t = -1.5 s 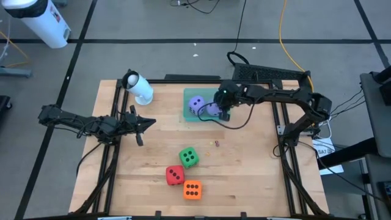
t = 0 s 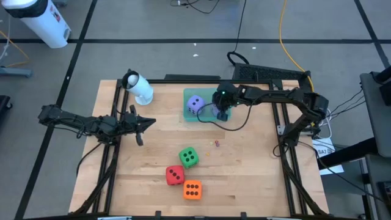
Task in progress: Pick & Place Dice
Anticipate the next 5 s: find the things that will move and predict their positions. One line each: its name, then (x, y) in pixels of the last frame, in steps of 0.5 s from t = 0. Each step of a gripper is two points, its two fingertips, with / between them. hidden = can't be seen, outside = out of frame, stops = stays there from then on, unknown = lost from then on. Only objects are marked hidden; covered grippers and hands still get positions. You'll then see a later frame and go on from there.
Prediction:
robot's right gripper: (214, 104)/(214, 104) (223, 97)/(223, 97) (227, 125)/(227, 125) (215, 129)/(216, 126) (195, 145)/(195, 131) (192, 160)/(187, 143) (191, 168)/(183, 153) (191, 163)/(185, 147) stops

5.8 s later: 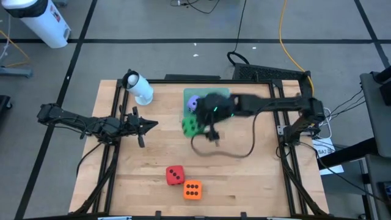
green die: (192, 126) (203, 110) (209, 106) (208, 105) (206, 104) (207, 108) (208, 109) (209, 109) (211, 110) (212, 110) (214, 110)
robot's right gripper: (197, 131)/(193, 114) (207, 111)/(209, 96) (207, 110)/(210, 96) (208, 111)/(210, 97) (203, 110)/(205, 95) (208, 118)/(209, 103) (210, 118)/(211, 103) (211, 117)/(212, 101) (215, 119)/(215, 104) (214, 119)/(215, 104) (215, 116)/(215, 101)

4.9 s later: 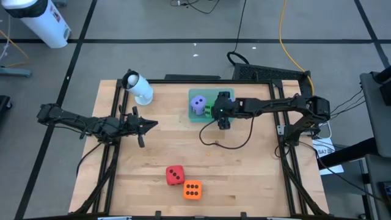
purple die: (199, 105) (203, 105) (204, 105) (205, 106) (205, 106) (206, 107) (204, 110) (206, 112) (204, 112) (201, 112) (201, 111)
green die: (213, 110) (218, 109) (215, 103) (217, 91) (221, 95) (221, 96) (218, 99) (218, 104) (217, 108) stops
teal tray: (211, 105) (216, 105) (217, 105) (218, 106) (218, 106) (219, 107) (216, 109) stops
robot's right gripper: (216, 117)/(216, 102) (220, 116)/(222, 101) (216, 112)/(218, 96) (221, 99)/(225, 84) (223, 102)/(226, 87) (225, 109)/(228, 95) (222, 111)/(224, 97) (218, 112)/(219, 97) (221, 118)/(222, 103) stops

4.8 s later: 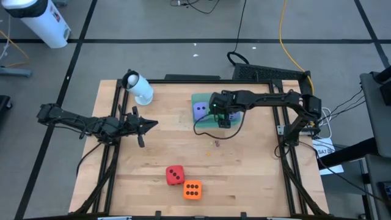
purple die: (201, 111) (200, 111) (199, 111) (197, 112) (196, 112) (193, 112) (193, 112) (194, 111) (194, 108) (194, 103) (194, 101)
purple die: (230, 112) (230, 112) (230, 112) (228, 112) (226, 112) (224, 112) (223, 112) (225, 112) (225, 109) (224, 104) (224, 104)
green die: (216, 109) (215, 110) (213, 110) (212, 111) (211, 111) (209, 111) (208, 111) (209, 111) (209, 109) (207, 106) (207, 106)
teal tray: (216, 111) (215, 110) (214, 110) (212, 110) (211, 110) (208, 110) (207, 111) (209, 111) (210, 108) (210, 104) (210, 103)
robot's left gripper: (158, 122)/(158, 123) (158, 122)/(158, 123) (173, 121)/(173, 121) (204, 115)/(204, 115) (212, 110)/(212, 110) (210, 110)/(210, 110) (210, 112)/(210, 112) (211, 115)/(211, 115) (208, 118)/(208, 118) (204, 118)/(204, 118) (168, 120)/(168, 121)
robot's right gripper: (220, 119)/(221, 104) (219, 119)/(221, 104) (216, 119)/(217, 104) (216, 120)/(216, 105) (211, 122)/(210, 107) (208, 120)/(207, 105) (209, 118)/(209, 102) (210, 120)/(209, 105) (209, 116)/(208, 101) (215, 110)/(216, 94) (238, 115)/(238, 104)

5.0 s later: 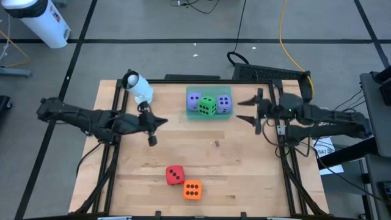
red die: (175, 175) (175, 175) (175, 175) (175, 175) (175, 175) (175, 175) (175, 175) (175, 177) (176, 181) (176, 185) (177, 185)
robot's left gripper: (168, 120)/(168, 121) (168, 138)/(168, 138) (171, 148)/(171, 155) (176, 163)/(175, 179) (175, 163)/(174, 181) (174, 164)/(175, 182) (174, 165)/(174, 183) (174, 167)/(173, 184) (178, 169)/(178, 186) (175, 165)/(177, 183) (176, 172)/(175, 191)
robot's right gripper: (238, 115)/(238, 104) (238, 121)/(238, 120) stops

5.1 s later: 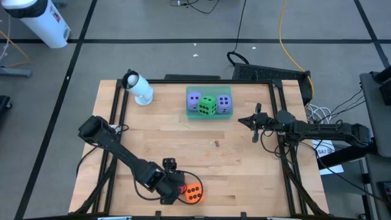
red die: (177, 185) (177, 185) (176, 185) (175, 185) (175, 185) (175, 185) (175, 185) (175, 185) (179, 162) (187, 129) (211, 103)
robot's left gripper: (177, 173)/(176, 192) (175, 173)/(174, 192) (176, 173)/(175, 192) (176, 174)/(175, 192) (178, 173)/(176, 190) (178, 173)/(176, 190) (178, 173)/(177, 190) (179, 172)/(177, 189) (178, 155)/(178, 172) (183, 118)/(186, 136) (214, 90)/(215, 108)

